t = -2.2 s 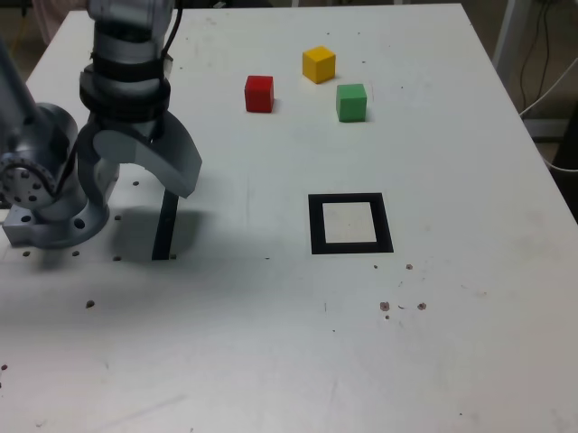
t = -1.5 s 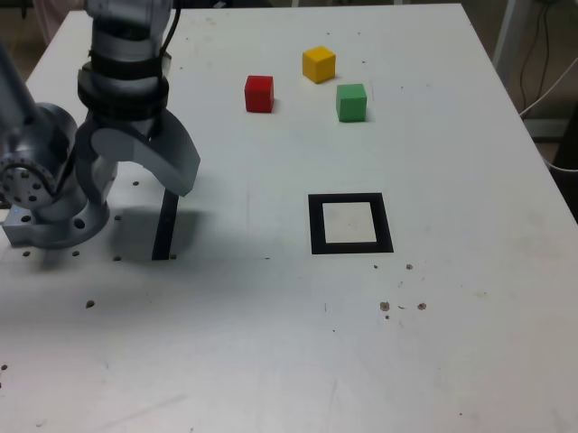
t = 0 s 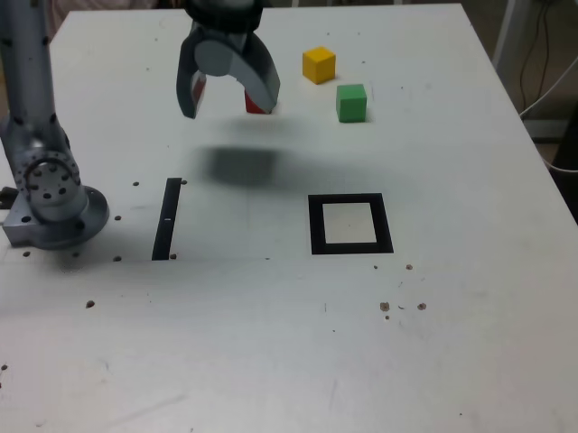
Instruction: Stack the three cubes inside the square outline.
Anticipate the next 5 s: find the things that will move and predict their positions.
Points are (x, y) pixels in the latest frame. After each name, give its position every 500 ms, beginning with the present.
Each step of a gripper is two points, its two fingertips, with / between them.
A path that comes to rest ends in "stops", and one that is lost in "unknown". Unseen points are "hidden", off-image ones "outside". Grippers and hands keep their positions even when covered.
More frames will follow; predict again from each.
red cube: (259, 94) (259, 94) (259, 94) (259, 94) (259, 94) (257, 95) (249, 95) (250, 91) (259, 99) (279, 134) (302, 166)
gripper: (268, 129)/(198, 109) (282, 99)/(217, 78) (293, 95)/(231, 76) (292, 107)/(234, 87) (286, 112)/(236, 94) (255, 105)/(235, 98) (252, 107)/(233, 100) (256, 99)/(236, 93) (268, 112)/(246, 106) (290, 148)/(266, 141) (309, 181)/(284, 175)

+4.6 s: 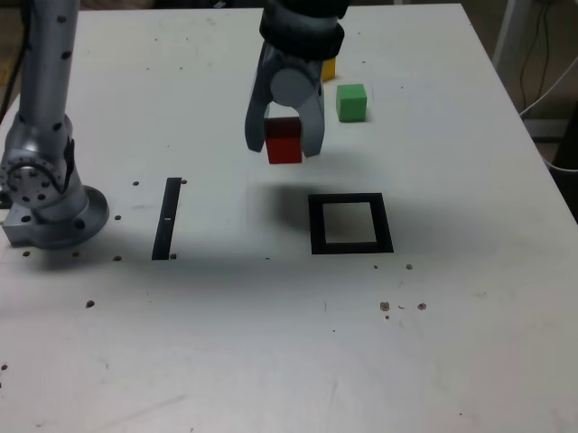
red cube: (284, 141) (306, 172) (323, 189) (335, 203) (341, 209) (346, 214) stops
gripper: (293, 156)/(268, 149) (314, 187)/(289, 180) (336, 205)/(311, 199) (339, 216)/(315, 209) (347, 222)/(323, 215) (397, 233)/(325, 213) (395, 235)/(322, 213) (391, 192)/(314, 174) (377, 171)/(301, 154) (359, 118)/(289, 105) (361, 78)/(295, 69)

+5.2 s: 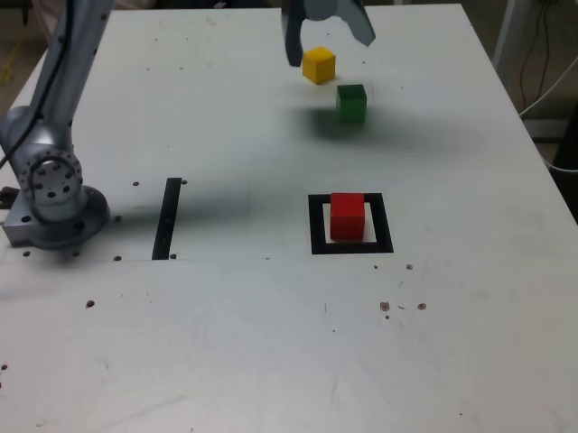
yellow cube: (319, 65) (319, 65) (319, 65) (319, 65) (319, 65) (319, 65) (320, 65) (318, 66) (317, 66) (316, 48) (312, 51)
gripper: (365, 64)/(300, 57) (371, 40)/(311, 40) (359, 47)/(302, 47) (355, 45)/(305, 52) (352, 57)/(303, 62) (347, 70)/(302, 74) (327, 74)/(305, 77) (322, 72)/(307, 74) (322, 73)/(307, 74) (325, 49)/(308, 51) (321, 57)/(300, 57)

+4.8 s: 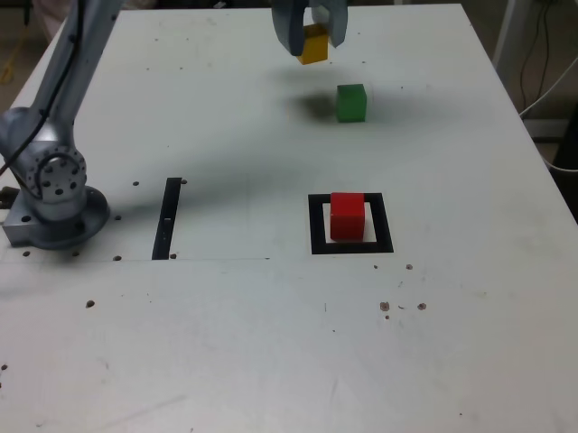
yellow cube: (312, 44) (313, 61) (316, 94) (324, 127) (336, 158) (342, 178) (347, 187) stops
gripper: (321, 52)/(302, 53) (324, 72)/(302, 70) (327, 97)/(302, 94) (338, 143)/(311, 140) (347, 171)/(320, 167) (358, 192)/(331, 189) (361, 198)/(335, 194) (391, 206)/(329, 196) (402, 206)/(322, 194) (407, 164)/(322, 157) (393, 143)/(312, 137)

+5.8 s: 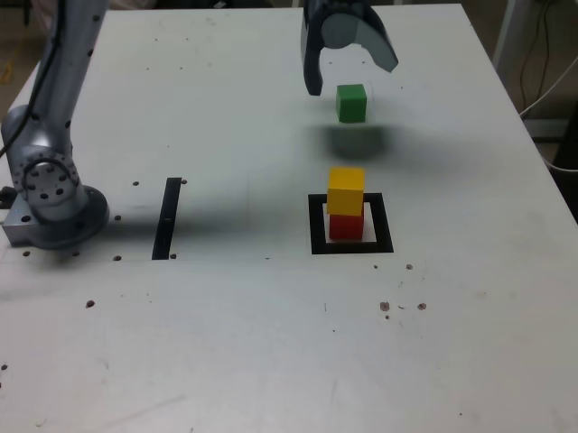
green cube: (351, 103) (351, 103) (351, 103) (351, 103) (351, 103) (351, 103) (351, 103) (347, 98) (340, 70) (331, 64) (330, 95)
gripper: (389, 91)/(321, 86) (395, 86)/(329, 80) (393, 92)/(328, 82) (390, 113)/(328, 102) (387, 123)/(331, 112) (353, 118)/(332, 115) (353, 117)/(335, 113) (355, 116)/(336, 113) (350, 77)/(329, 74) (341, 80)/(319, 77) (342, 115)/(317, 110)

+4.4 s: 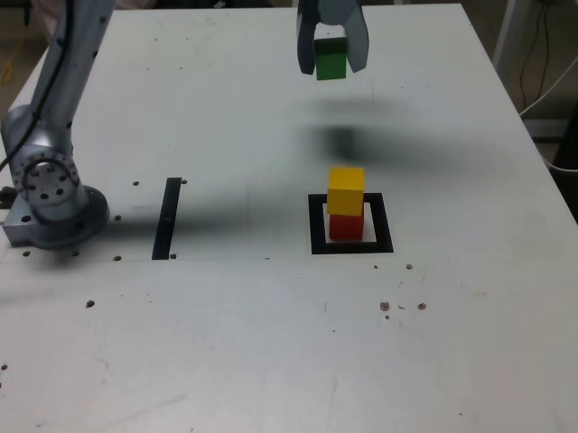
green cube: (331, 59) (331, 89) (329, 122) (337, 150) (345, 161) (350, 163) stops
gripper: (340, 75)/(319, 72) (342, 106)/(317, 102) (339, 141)/(313, 135) (348, 172)/(321, 166) (356, 181)/(329, 174) (402, 190)/(332, 173) (412, 193)/(328, 172) (415, 161)/(328, 145) (416, 138)/(326, 126) (334, 131)/(246, 117) (248, 154)/(163, 139)

